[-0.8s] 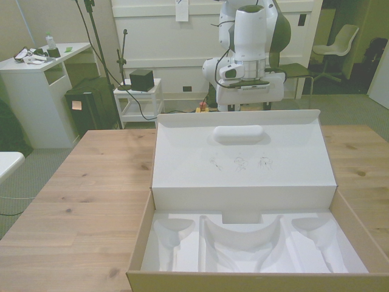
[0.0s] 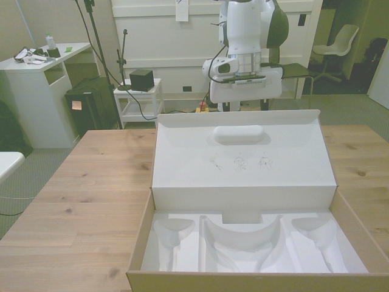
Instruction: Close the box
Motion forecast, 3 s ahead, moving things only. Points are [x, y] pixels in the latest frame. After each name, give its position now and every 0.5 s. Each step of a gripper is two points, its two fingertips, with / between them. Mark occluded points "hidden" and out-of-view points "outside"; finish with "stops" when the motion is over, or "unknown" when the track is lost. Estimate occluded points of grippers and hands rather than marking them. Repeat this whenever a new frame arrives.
cardboard box with hinged lid: [249, 208] [250, 206] [250, 204] [251, 204] [253, 207] [255, 223] [258, 249]
gripper: [233, 130]/[259, 128] [224, 131]/[254, 128] [222, 120]/[256, 117] [221, 119]/[259, 116] [224, 115]/[267, 112] [217, 127]/[263, 124] [225, 142]/[268, 138]

